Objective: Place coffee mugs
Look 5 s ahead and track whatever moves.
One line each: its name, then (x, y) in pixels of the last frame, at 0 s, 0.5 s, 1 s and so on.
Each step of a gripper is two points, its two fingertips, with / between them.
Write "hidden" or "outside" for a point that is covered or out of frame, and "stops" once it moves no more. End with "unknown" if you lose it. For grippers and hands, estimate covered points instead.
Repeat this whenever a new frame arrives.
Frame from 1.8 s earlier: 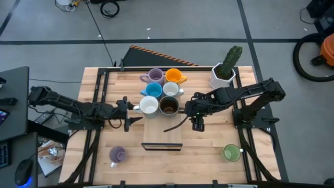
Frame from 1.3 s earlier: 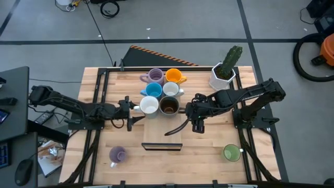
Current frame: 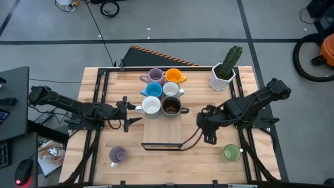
green mug with white handle: (231, 153) (231, 153) (231, 153) (231, 153) (231, 153) (229, 152) (221, 148) (219, 147) (218, 146) (214, 142) (207, 134)
robot's left gripper: (142, 109)/(142, 118) (138, 109)/(138, 118) (138, 111)/(138, 120) (138, 113)/(137, 122) (138, 115)/(137, 123) stops
robot's right gripper: (202, 133)/(203, 125) (221, 146)/(221, 138) (235, 159)/(235, 152) (242, 156)/(244, 149) (244, 157)/(245, 150) (239, 156)/(240, 149) (228, 153)/(229, 147) (227, 154)/(229, 148) (227, 152)/(228, 149) (222, 147)/(223, 145) (216, 139)/(216, 137)

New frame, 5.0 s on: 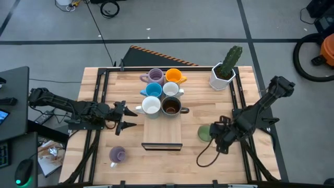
green mug with white handle: (207, 134) (191, 126) (176, 127) stops
robot's left gripper: (138, 116)/(137, 124) (137, 116)/(137, 124) (137, 116)/(137, 124) (137, 116)/(136, 124) (137, 117)/(136, 124) (137, 118)/(136, 126) (137, 117)/(136, 124) (136, 118)/(135, 126) (129, 125)/(130, 131) (122, 141)/(124, 147) (109, 162)/(113, 167)
robot's right gripper: (216, 139)/(216, 137) (201, 130)/(201, 127) (188, 130)/(188, 128) (186, 130)/(186, 128) (186, 132)/(186, 126) (187, 131)/(187, 122) (194, 129)/(195, 119) (197, 127)/(198, 118) (199, 125)/(200, 116) (198, 125)/(199, 116) (195, 119)/(195, 110)

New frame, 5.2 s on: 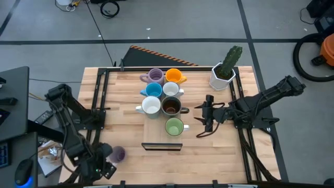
purple mug with white handle: (118, 156) (118, 156) (118, 156) (118, 155) (118, 154) (119, 151) (121, 148) (121, 145) (121, 140) (124, 135) (130, 133)
robot's left gripper: (105, 167)/(110, 171) (103, 171)/(109, 175) (107, 166)/(114, 171) (110, 164)/(118, 169) (114, 160)/(121, 164) (114, 160)/(116, 162) (113, 158)/(114, 159) (113, 151)/(113, 152) (112, 144)/(113, 145) (116, 136)/(117, 137) (123, 133)/(123, 134)

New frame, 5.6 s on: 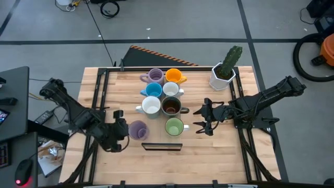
purple mug with white handle: (138, 131) (149, 131) (151, 130) (153, 129) stops
robot's left gripper: (132, 131)/(132, 133) (143, 131)/(143, 133) (145, 130)/(145, 131) (146, 130)/(146, 132) (146, 128)/(145, 135) (141, 125)/(140, 134) (135, 121)/(134, 130) (130, 111)/(129, 120) (128, 111)/(127, 115) (128, 114)/(127, 118) (128, 114)/(127, 118)
robot's right gripper: (193, 123)/(193, 114) (193, 123)/(193, 114) (193, 123)/(193, 114) (193, 125)/(193, 116) (193, 125)/(193, 116) (197, 123)/(196, 114) (201, 116)/(201, 109) (207, 100)/(207, 97) (211, 94)/(211, 94) (214, 93)/(214, 92) (214, 93)/(214, 92)

